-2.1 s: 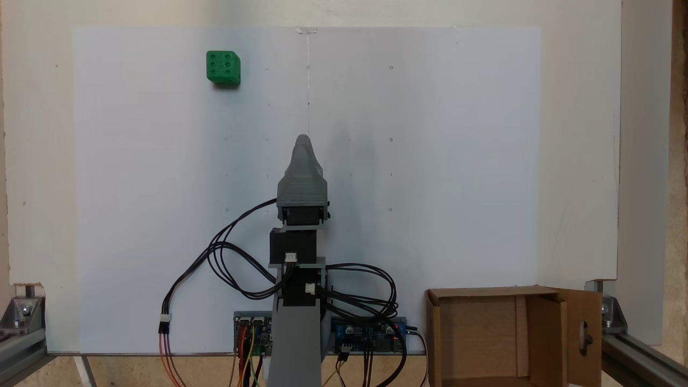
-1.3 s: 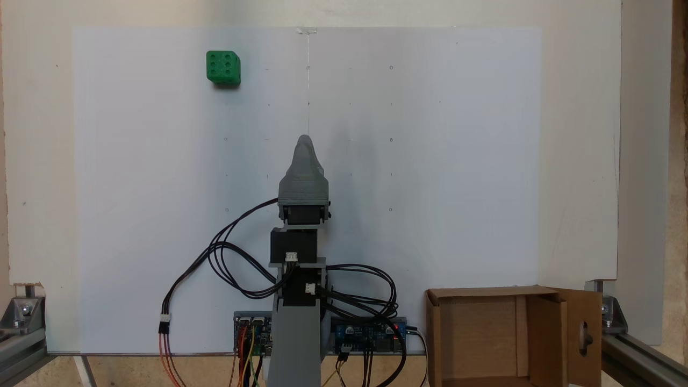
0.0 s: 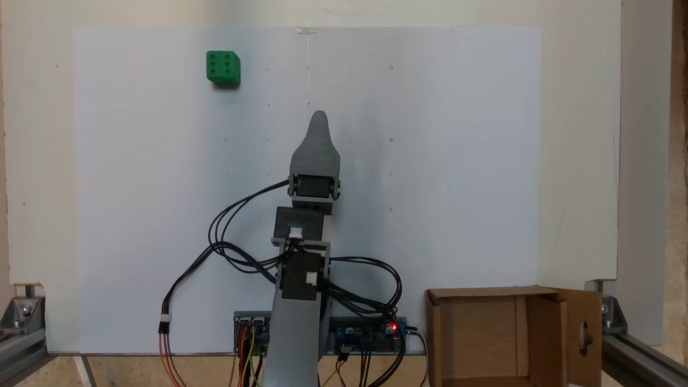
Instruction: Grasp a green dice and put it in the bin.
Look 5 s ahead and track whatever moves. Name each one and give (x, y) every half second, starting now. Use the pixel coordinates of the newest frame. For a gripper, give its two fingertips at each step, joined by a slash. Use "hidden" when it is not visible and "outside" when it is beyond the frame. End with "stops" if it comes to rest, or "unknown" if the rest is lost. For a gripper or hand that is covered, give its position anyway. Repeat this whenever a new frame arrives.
gripper: (318, 113)/(316, 129) (314, 78)/(312, 117) (276, 79)/(274, 129) (229, 41)/(232, 94) (214, 26)/(215, 77) (218, 25)/(215, 75) (219, 22)/(215, 72) (222, 27)/(217, 75) (217, 34)/(213, 80) (219, 36)/(214, 81) (224, 38)/(218, 82)

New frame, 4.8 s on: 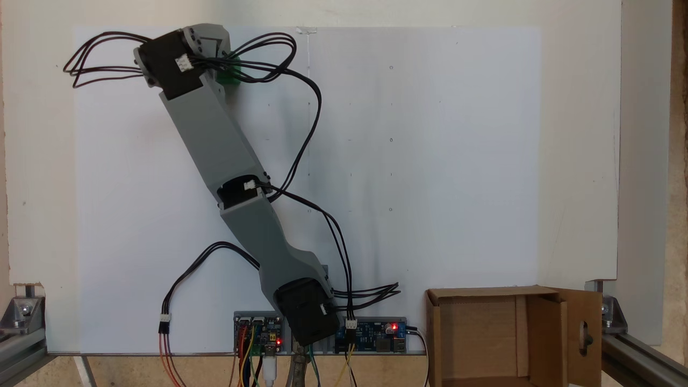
gripper: (223, 38)/(218, 82) (223, 34)/(217, 78) (225, 34)/(219, 77) (228, 38)/(222, 80) (232, 41)/(225, 82) (230, 51)/(225, 82) (230, 45)/(225, 76) (232, 54)/(229, 74) (253, 65)/(249, 84) (320, 65)/(307, 85) (389, 148)/(371, 165)

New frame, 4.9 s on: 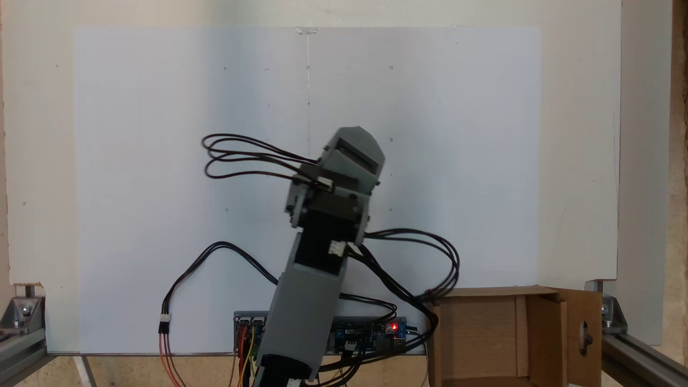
green dice: hidden (447, 267) (505, 342) (499, 334) (492, 326) stops
gripper: (360, 134)/(344, 153) (476, 247)/(452, 257) (528, 340)/(503, 342) (522, 334)/(492, 337) (570, 331)/(529, 330) (574, 191)/(520, 205) (332, 77)/(326, 121) (282, 87)/(288, 118) (306, 105)/(308, 128) (307, 135)/(309, 141) (305, 156)/(308, 149)

